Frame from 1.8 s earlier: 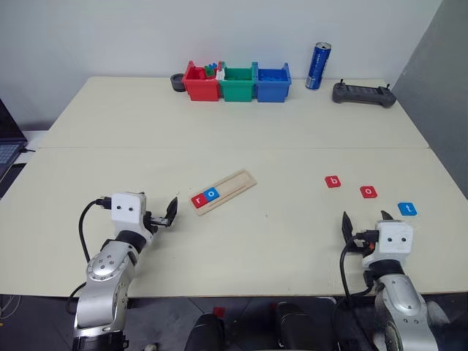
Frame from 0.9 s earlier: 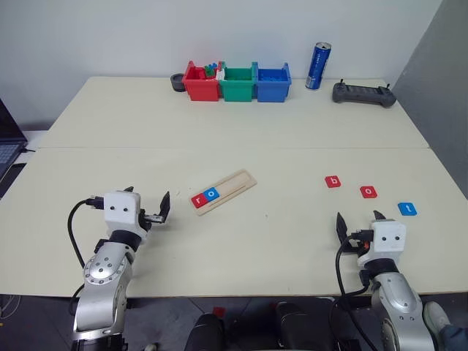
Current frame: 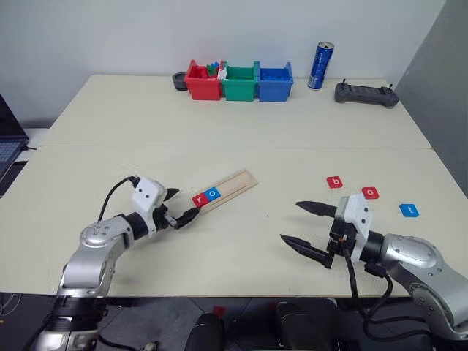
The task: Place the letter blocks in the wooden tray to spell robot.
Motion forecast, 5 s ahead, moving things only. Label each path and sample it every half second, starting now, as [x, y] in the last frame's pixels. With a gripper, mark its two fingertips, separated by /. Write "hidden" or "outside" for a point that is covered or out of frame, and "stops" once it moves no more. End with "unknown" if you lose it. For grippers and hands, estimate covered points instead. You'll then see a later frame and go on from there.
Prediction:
wooden tray: [223, 192] [223, 192] [223, 192] [225, 194] [238, 212] [253, 226] [261, 230] stops
red letter r block: [199, 200] [199, 200] [199, 200] [201, 201] [211, 214] [225, 224] [233, 226] [235, 227] [234, 227] stops
blue letter o block: [211, 194] [211, 194] [211, 194] [214, 195] [227, 211] [241, 223] [249, 226] [251, 228] [250, 228] stops
red letter o block: [369, 192] [369, 192] [369, 192] [369, 192] [372, 193] [376, 196] [377, 197] [375, 195] [374, 195] hidden hidden
blue letter t block: [407, 209] [407, 209] [407, 209] [407, 209] [410, 211] [415, 215] [416, 216] [414, 214] [412, 213] [409, 211] [407, 209]
left gripper: [180, 190]/[200, 208] [190, 189]/[207, 209] [200, 188]/[214, 210] [203, 191]/[215, 213] [215, 204]/[220, 228] [230, 213]/[230, 240] [239, 216]/[238, 243] [242, 216]/[239, 246] [233, 212]/[232, 244] [225, 194]/[229, 227] [227, 188]/[233, 221]
right gripper: [280, 235]/[295, 203] [277, 245]/[290, 210] [273, 256]/[285, 216] [270, 252]/[280, 211] [291, 260]/[300, 220] [313, 268]/[323, 230] [319, 267]/[329, 229] [318, 265]/[328, 227] [318, 256]/[329, 220] [322, 218]/[343, 195] [325, 190]/[355, 179]

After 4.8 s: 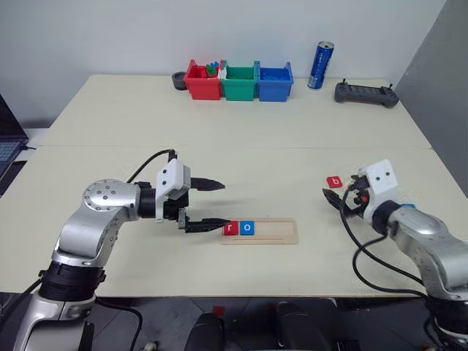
red letter b block: [333, 181] [333, 181] [333, 181] [333, 181] [333, 181] [333, 181] [333, 181] [333, 181] [330, 198] [327, 214] [329, 228]
left gripper: [225, 187]/[231, 221] [230, 188]/[236, 222] [235, 189]/[241, 223] [237, 188]/[244, 222] [237, 187]/[244, 221] [237, 186]/[244, 221] [237, 186]/[244, 220] [238, 184]/[245, 219] [238, 187]/[245, 221] [238, 189]/[244, 224] [239, 192]/[246, 227]
right gripper: [322, 189]/[351, 176] [329, 193]/[360, 184] [336, 197]/[369, 191] [344, 202]/[378, 198] [353, 205]/[387, 202] [358, 209]/[394, 207] [354, 204]/[388, 202] [325, 184]/[354, 181] [321, 199]/[345, 197] [318, 215]/[337, 213] [320, 224]/[341, 223]

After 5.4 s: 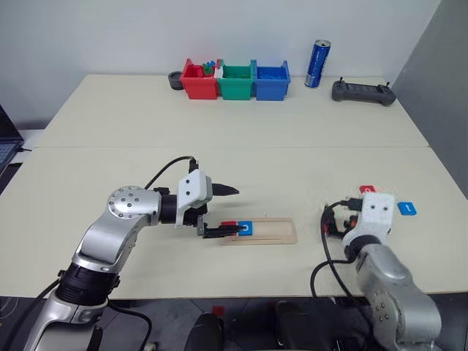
red letter b block: [330, 229] [330, 229] [327, 229] [319, 228] [271, 229] [267, 227] [264, 228] [263, 228] [262, 228] [259, 229] [257, 229]
left gripper: [240, 192]/[246, 227] [236, 194]/[242, 228] [233, 196]/[240, 230] [230, 198]/[237, 233] [214, 202]/[220, 235] [217, 203]/[220, 238] stops
right gripper: [325, 207]/[356, 203] [317, 209]/[338, 187] [320, 239]/[328, 213] [314, 236]/[318, 219] [267, 237]/[269, 221] [263, 235]/[264, 219] [260, 237]/[261, 218] [260, 239]/[263, 208] [264, 235]/[268, 206] [264, 232]/[267, 217] [264, 230]/[265, 227]

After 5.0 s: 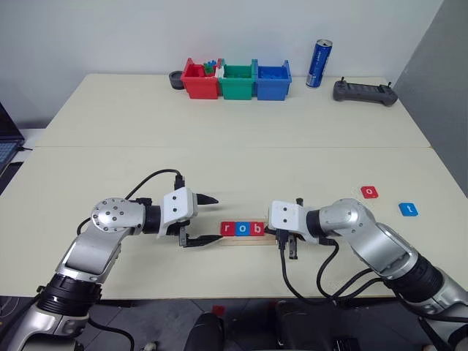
red letter o block: [369, 192] [369, 192] hidden [359, 199] [336, 217] [323, 233] [323, 233] [323, 233] [313, 232] [297, 230] [281, 228]
left gripper: [219, 202]/[224, 236] [222, 201]/[227, 235] [228, 198]/[233, 233] [231, 196]/[234, 232] [230, 199]/[234, 235] [230, 200]/[233, 237] [231, 201]/[235, 238] [233, 202]/[236, 238] [231, 202]/[234, 239] [228, 203]/[231, 239] [224, 204]/[227, 240]
right gripper: [264, 230]/[265, 227] [285, 216]/[298, 206] [335, 193]/[363, 181] [347, 198]/[372, 196] [326, 217]/[346, 215] [314, 235]/[331, 230] [314, 242]/[327, 226] [314, 249]/[323, 222] [306, 245]/[314, 219] [292, 241]/[296, 219] [277, 236]/[279, 219]

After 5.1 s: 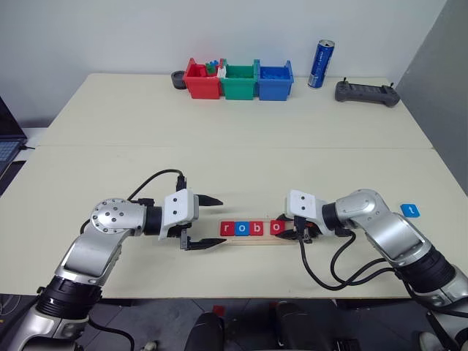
red letter o block: [278, 227] [276, 228] [274, 228] [272, 228] [269, 228] [264, 229] stops
blue letter t block: [409, 210] [409, 210] [409, 210] [409, 210] [409, 210] [409, 210] hidden [406, 209] [405, 210] [312, 224] [312, 224]
left gripper: [224, 204]/[227, 240] [226, 203]/[229, 240] [226, 203]/[229, 240] [224, 204]/[228, 240] [223, 206]/[227, 241] [225, 205]/[228, 240] [233, 202]/[236, 238] [237, 204]/[240, 241] stops
right gripper: [274, 235]/[276, 219] [274, 233]/[275, 215] [275, 229]/[276, 210] [283, 226]/[283, 223] [277, 231]/[277, 228] [282, 226]/[287, 221] [336, 206]/[363, 189] [395, 209]/[421, 207] [396, 209]/[414, 209] [304, 225]/[321, 222] [302, 202]/[331, 199]

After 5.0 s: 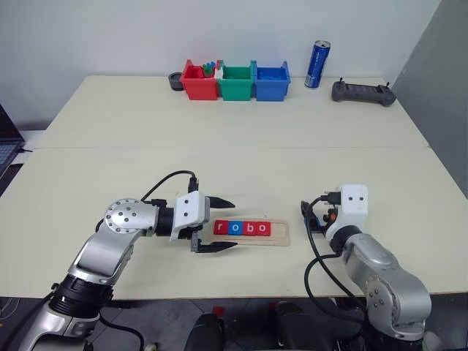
blue letter t block: [312, 224] [312, 224] [311, 224] [298, 224] [282, 230] stops
left gripper: [235, 206]/[238, 243] [235, 205]/[238, 242] [236, 205]/[239, 242] [234, 205]/[237, 242] [230, 205]/[233, 242] [230, 204]/[233, 241] [230, 204]/[234, 241] [229, 204]/[233, 241] [225, 204]/[229, 241] [220, 205]/[225, 241] [214, 203]/[220, 238]
right gripper: [302, 202]/[331, 199] [303, 238]/[313, 210] [305, 238]/[309, 213] [297, 233]/[300, 216] [281, 238]/[283, 222] [279, 237]/[280, 222] [274, 238]/[278, 215] [271, 237]/[276, 211] [271, 233]/[276, 211] [272, 228]/[276, 211] [279, 231]/[282, 208]

